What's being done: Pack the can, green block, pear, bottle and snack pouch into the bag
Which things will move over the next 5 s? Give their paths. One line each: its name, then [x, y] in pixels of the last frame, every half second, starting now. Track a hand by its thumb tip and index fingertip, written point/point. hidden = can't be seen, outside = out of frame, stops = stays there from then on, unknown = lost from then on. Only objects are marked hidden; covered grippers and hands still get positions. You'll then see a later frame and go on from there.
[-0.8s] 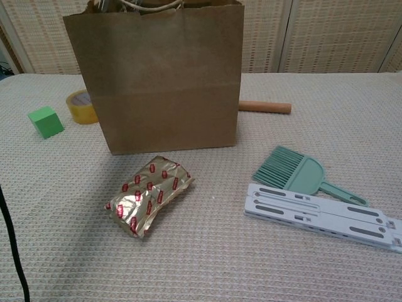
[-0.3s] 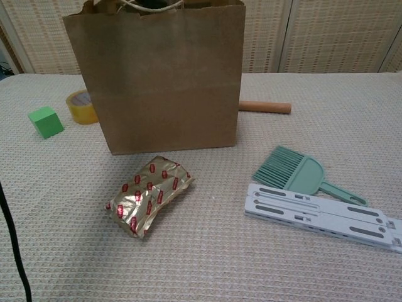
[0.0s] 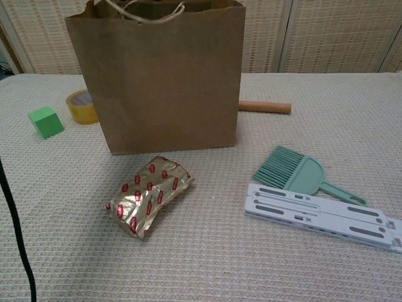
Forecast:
gold foil snack pouch with red logos: [148, 195] [148, 195] [148, 195] [148, 195] [148, 195] [148, 195] [156, 181] [158, 178] [159, 179] [139, 184] [100, 157]
left robot hand: outside outside [4, 42]/[35, 41] [5, 117]/[45, 125] [62, 200]/[126, 197] [109, 218]/[177, 217] [119, 191]/[180, 192] [116, 180]/[175, 178] [114, 193]/[174, 188] [115, 203]/[149, 202] [85, 176]/[110, 174]

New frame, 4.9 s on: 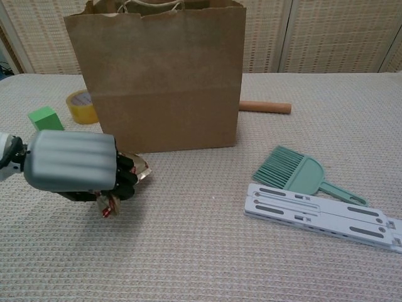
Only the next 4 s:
gold foil snack pouch with red logos: [115, 177] [43, 77] [54, 15] [128, 2] [180, 3] hidden hidden hidden hidden
left robot hand: [97, 198]/[123, 196] [35, 90]/[59, 87] outside outside outside [201, 7]/[217, 0] outside outside outside

